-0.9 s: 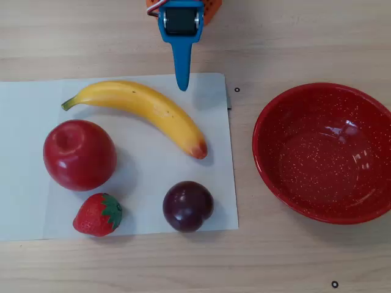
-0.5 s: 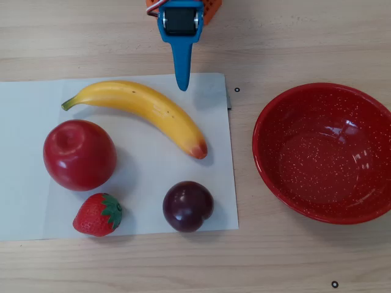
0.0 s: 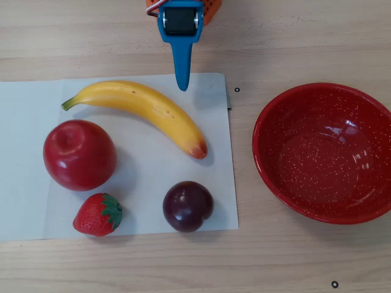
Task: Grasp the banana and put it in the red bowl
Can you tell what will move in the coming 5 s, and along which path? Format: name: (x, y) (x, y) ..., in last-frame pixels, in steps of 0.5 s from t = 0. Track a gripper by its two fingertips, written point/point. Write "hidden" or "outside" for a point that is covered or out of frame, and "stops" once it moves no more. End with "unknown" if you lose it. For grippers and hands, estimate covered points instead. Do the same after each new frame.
yellow banana: (143, 109) (143, 109) (143, 109) (143, 109) (143, 109) (143, 109) (143, 109) (143, 109) (140, 104) (137, 100) (131, 94)
red apple: (80, 155) (80, 155) (80, 155) (80, 155) (80, 155) (80, 155) (80, 155) (80, 155) (85, 160) (89, 166) (92, 169)
red strawberry: (98, 215) (98, 215) (98, 215) (98, 215) (98, 215) (98, 215) (98, 215) (98, 215) (97, 224) (96, 232) (92, 242)
blue robot gripper: (183, 90)/(183, 86) (179, 72)/(179, 68) (173, 61)/(174, 56) (159, 77)/(161, 66) (144, 93)/(149, 76) (141, 111)/(146, 84) (144, 129)/(150, 91) (148, 148)/(154, 98) (149, 136)/(154, 92) (151, 123)/(155, 85) (148, 115)/(152, 79)

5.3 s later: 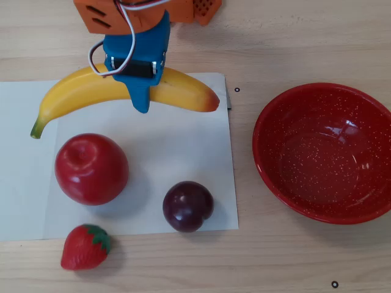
yellow banana: (123, 90) (191, 78) (282, 82) (320, 120) (331, 136) (341, 136) (339, 138) (338, 135) stops
blue robot gripper: (143, 112)/(148, 74) (217, 103)/(213, 62) (306, 97)/(287, 60) (346, 124)/(315, 92) (351, 128)/(321, 104) (327, 88)/(312, 79) (268, 57)/(265, 54) (210, 68)/(209, 65) (184, 92)/(184, 88) (186, 94)/(186, 90) (186, 90)/(186, 87)

